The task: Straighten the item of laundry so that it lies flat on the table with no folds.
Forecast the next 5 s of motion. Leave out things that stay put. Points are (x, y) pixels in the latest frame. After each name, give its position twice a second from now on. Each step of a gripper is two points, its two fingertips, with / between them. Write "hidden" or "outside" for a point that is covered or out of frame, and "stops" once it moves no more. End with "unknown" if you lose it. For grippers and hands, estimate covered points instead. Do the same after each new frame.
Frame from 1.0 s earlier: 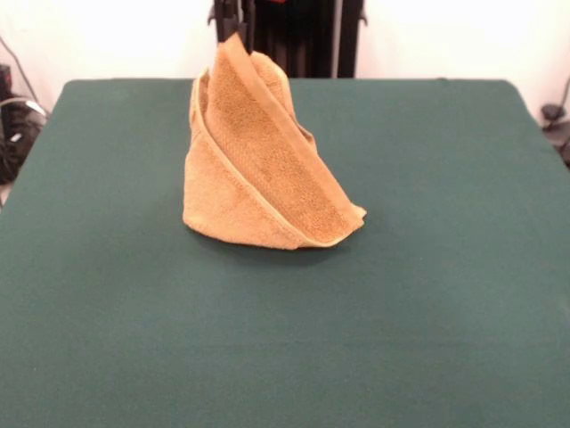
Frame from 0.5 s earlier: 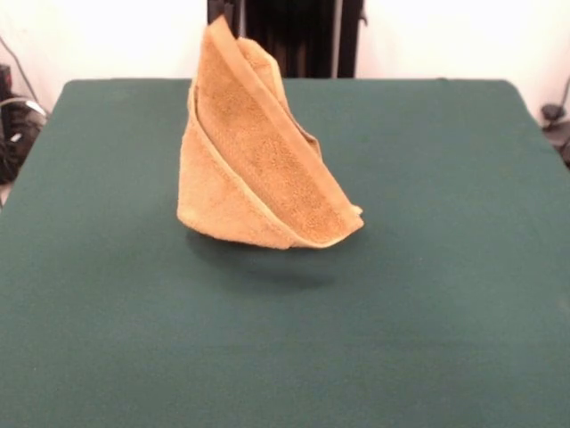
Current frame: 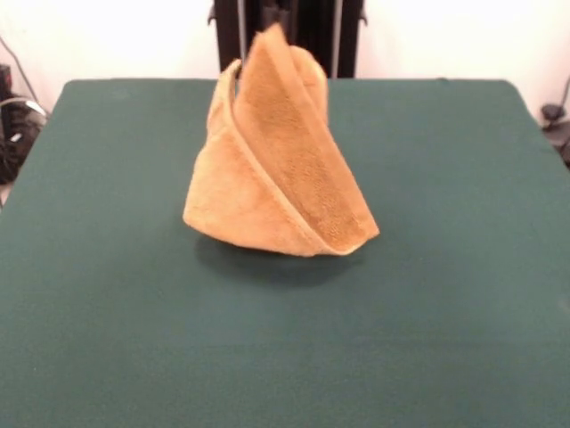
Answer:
orange towel: (274, 162) (298, 184) (292, 202) (290, 207) (295, 206) (321, 191) (261, 164) (175, 141) (188, 142) (229, 164) (266, 178)
gripper: (280, 43)/(280, 43) (333, 74)/(333, 74) (343, 103)/(343, 103) (340, 111)/(340, 111) (352, 112)/(352, 112) (395, 100)/(395, 100) (300, 55)/(300, 55) (185, 9)/(185, 9) (191, 11)/(191, 11) (262, 49)/(262, 49) (318, 85)/(318, 85)

